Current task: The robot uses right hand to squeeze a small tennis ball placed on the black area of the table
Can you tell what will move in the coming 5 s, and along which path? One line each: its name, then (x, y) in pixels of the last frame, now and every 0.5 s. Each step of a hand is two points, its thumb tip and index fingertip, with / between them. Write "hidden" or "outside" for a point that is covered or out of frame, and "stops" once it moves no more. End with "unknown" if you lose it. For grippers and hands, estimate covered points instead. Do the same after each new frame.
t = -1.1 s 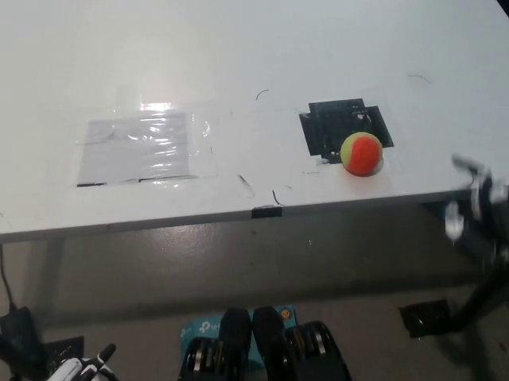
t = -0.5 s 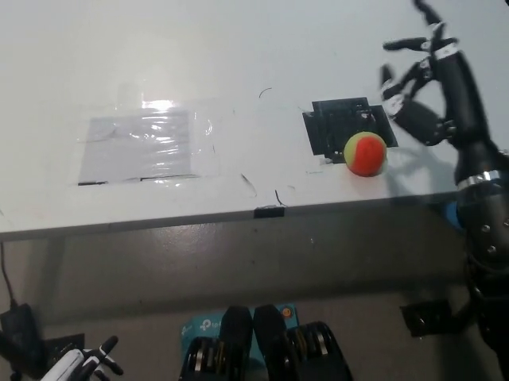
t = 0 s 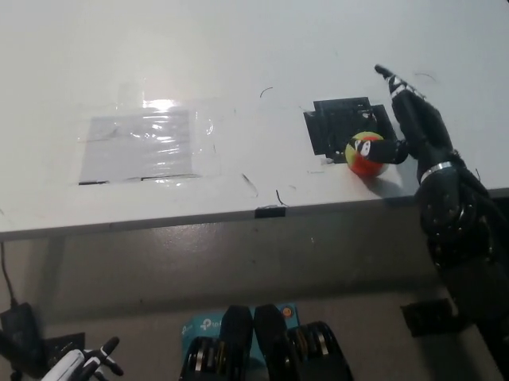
orange and yellow tennis ball: (365, 154) (354, 154) (347, 155) (346, 157) (372, 99) (382, 90) (386, 109) (387, 117) (383, 118) (367, 128) (369, 144)
left robot hand: (116, 340) (118, 339) (120, 340) (120, 342) (114, 342) (112, 346) (112, 350) (112, 354) (111, 358) (111, 356) (112, 352)
right robot hand: (350, 141)/(377, 67) (341, 162)/(363, 109) (333, 169)/(353, 127) (332, 168)/(352, 132) (355, 115)/(372, 69) (362, 107)/(384, 56) (364, 122)/(391, 75) (365, 129)/(392, 82) (363, 132)/(386, 85) (356, 149)/(360, 101) (360, 161)/(360, 113)

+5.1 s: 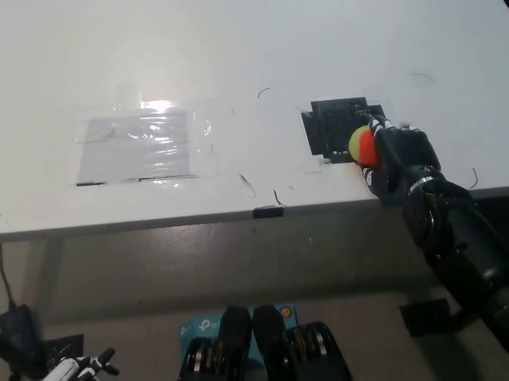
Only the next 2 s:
orange and yellow tennis ball: (370, 147) (367, 146) (364, 145) stops
right robot hand: (361, 164)/(360, 115) (360, 164)/(359, 115) (362, 167)/(357, 113) (366, 173)/(355, 99) (365, 165)/(355, 84)

